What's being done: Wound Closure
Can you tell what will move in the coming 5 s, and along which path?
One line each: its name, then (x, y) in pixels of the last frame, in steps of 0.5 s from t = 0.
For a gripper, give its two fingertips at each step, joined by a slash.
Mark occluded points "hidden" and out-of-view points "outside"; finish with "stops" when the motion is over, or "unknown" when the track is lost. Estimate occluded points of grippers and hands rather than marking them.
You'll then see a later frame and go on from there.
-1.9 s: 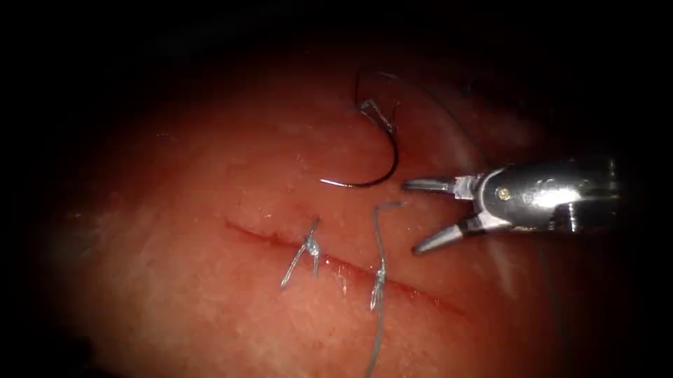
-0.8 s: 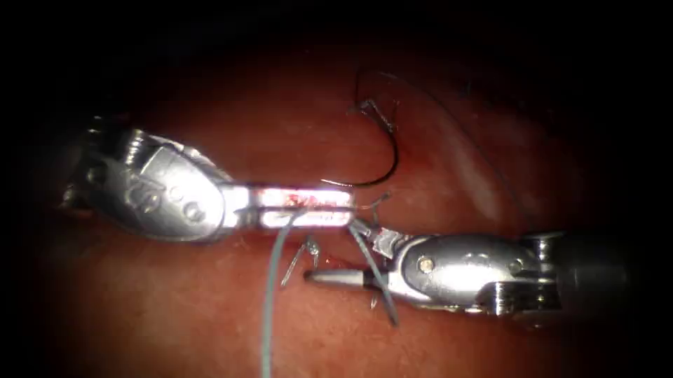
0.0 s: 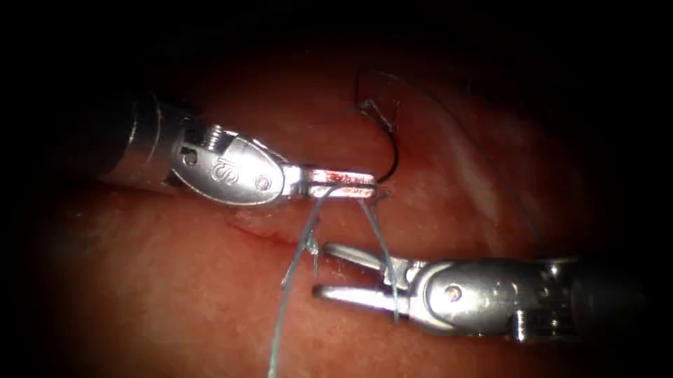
blue suture thread: (321, 236) (316, 254) (332, 272) (353, 290) (356, 295) (353, 296) (329, 273) (292, 234) (326, 205) (345, 200) (345, 203)
left gripper: (374, 180)/(373, 193) (366, 212)/(365, 225) (373, 250)/(372, 263) (385, 289)/(384, 303) (381, 305)/(380, 319) (374, 315)/(372, 330) (361, 269)/(359, 283) (344, 187)/(343, 199) (385, 102)/(384, 115) (409, 74)/(408, 85) (411, 75)/(410, 85)
right gripper: (324, 248)/(314, 291) (357, 233)/(348, 271) (376, 217)/(353, 251) (392, 202)/(352, 232) (373, 206)/(344, 227) (345, 216)/(334, 225) (342, 237)/(338, 243) (355, 265)/(350, 273) (368, 292)/(364, 300) (374, 306)/(369, 315) (367, 312)/(361, 321)

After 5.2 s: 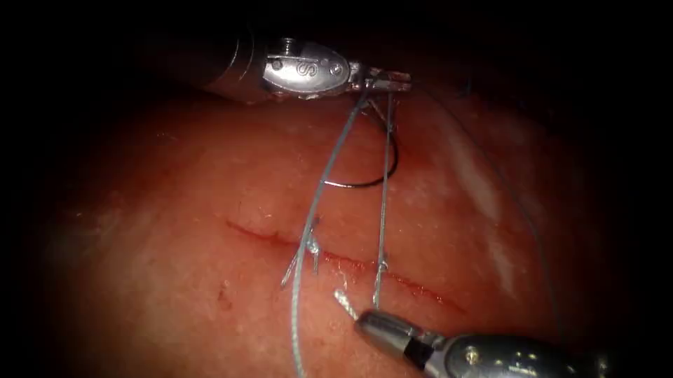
blue suture thread: (344, 205) (343, 210) (355, 215) (373, 217) (390, 220) (400, 231) (388, 227) (384, 230) (385, 236) (385, 242) (383, 244)
left gripper: (411, 77)/(410, 87) (408, 75)/(407, 86) (411, 78)/(410, 90) (429, 82)/(428, 96) (446, 86)/(446, 102) (459, 107)/(459, 125) (446, 97)/(446, 114) (442, 99)/(442, 118) (446, 111)/(445, 130) (448, 120)/(447, 140) (446, 123)/(445, 143)
right gripper: (363, 314)/(357, 323) (381, 307)/(347, 376) (434, 287)/(400, 364) (411, 248)/(374, 317) (388, 209)/(349, 269) (372, 197)/(335, 253) (398, 212)/(366, 272) (397, 212)/(367, 272) (378, 203)/(347, 260) (360, 198)/(330, 250) (346, 206)/(325, 243)

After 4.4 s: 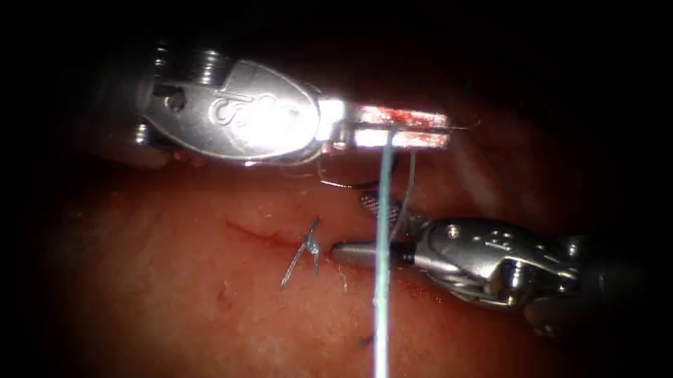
blue suture thread: (386, 242) (383, 243) (381, 245) (379, 247) (377, 245) (375, 243) (373, 242) (332, 210) (110, 178) (142, 128) (132, 164)
left gripper: (448, 120)/(447, 140) (447, 122)/(446, 142) (445, 125)/(444, 145) (444, 127)/(443, 147) (442, 124)/(441, 144) (440, 120)/(439, 141) (437, 117)/(437, 138) (406, 102)/(406, 122) (204, 83)/(204, 101) (172, 89)/(167, 145) (107, 158)/(126, 202)
right gripper: (363, 196)/(331, 251) (348, 205)/(326, 244) (334, 213)/(321, 237) (320, 222)/(317, 230) (319, 222)/(316, 231) (319, 223)/(316, 232) (319, 224)/(316, 233) (352, 198)/(316, 255) (420, 217)/(393, 276) (427, 220)/(401, 279) (436, 222)/(410, 281)

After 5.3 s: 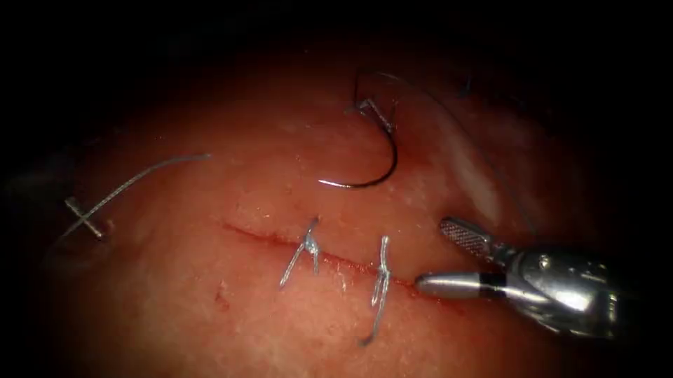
left gripper: (68, 200)/(102, 236) outside (246, 206)/(239, 327) (298, 239)/(291, 338) (363, 280)/(357, 351) (383, 298)/(381, 329) (379, 284)/(379, 296) (377, 259)/(377, 272) (375, 233)/(375, 248) (378, 237)/(378, 251) (381, 241)/(380, 255)
right gripper: (442, 224)/(415, 282) (447, 211)/(420, 272) (476, 208)/(452, 273) (484, 220)/(459, 287) (486, 235)/(460, 304) (481, 244)/(457, 315) (449, 240)/(424, 311) (403, 231)/(375, 302) (356, 222)/(325, 292) (339, 220)/(308, 289) (321, 219)/(292, 286)

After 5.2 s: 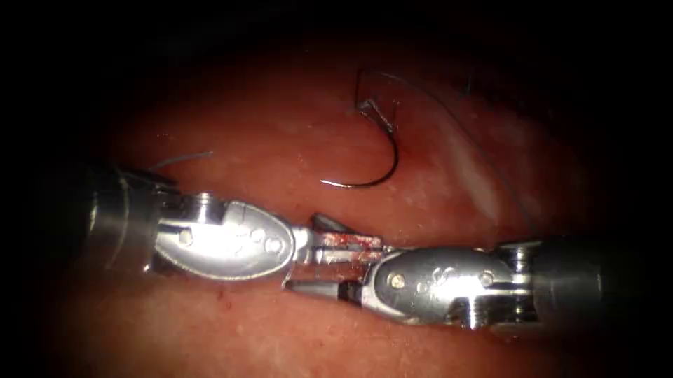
left gripper: (382, 243)/(381, 256) (381, 243)/(381, 256) (291, 191)/(291, 205) (260, 73)/(261, 85) (273, 90)/(281, 114) (243, 109)/(246, 134) (213, 128)/(212, 154) (155, 133)/(147, 164) (217, 85)/(208, 132) (270, 74)/(263, 130) (269, 130)/(260, 211)
right gripper: (313, 218)/(285, 285) (324, 246)/(319, 256) (375, 230)/(352, 306) (405, 239)/(383, 314) (408, 240)/(386, 316) (411, 244)/(389, 319) (413, 247)/(391, 322) (414, 247)/(392, 323) (413, 245)/(391, 321) (415, 243)/(393, 320) (448, 217)/(424, 299)

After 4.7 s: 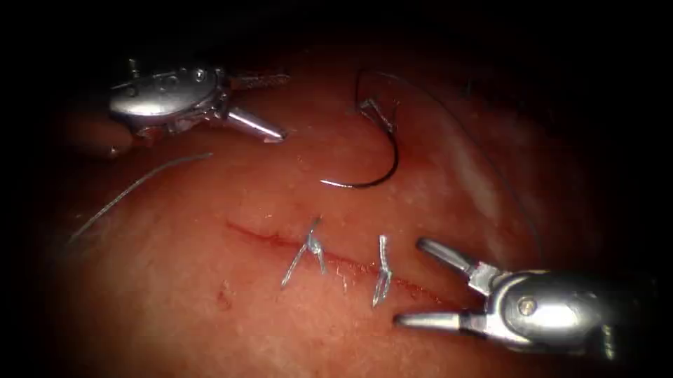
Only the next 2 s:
left gripper: (289, 79)/(284, 138) (255, 164)/(245, 260) (242, 186)/(230, 288) (248, 176)/(237, 266) (249, 178)/(237, 270)
right gripper: (417, 243)/(394, 319) (468, 200)/(444, 286) (477, 173)/(453, 262) (505, 175)/(482, 263) (495, 175)/(473, 261)

